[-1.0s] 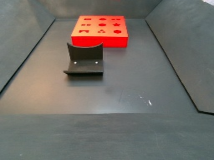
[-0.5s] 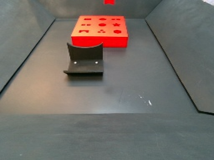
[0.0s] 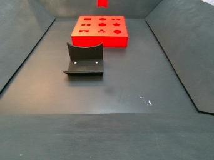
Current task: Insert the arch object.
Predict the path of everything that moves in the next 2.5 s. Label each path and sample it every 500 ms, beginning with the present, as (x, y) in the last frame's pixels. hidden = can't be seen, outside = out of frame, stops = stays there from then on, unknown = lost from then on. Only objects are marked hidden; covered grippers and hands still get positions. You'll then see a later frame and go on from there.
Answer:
red arch peg: (102, 3) (96, 5) (90, 6) (85, 8) (83, 10) (82, 15)

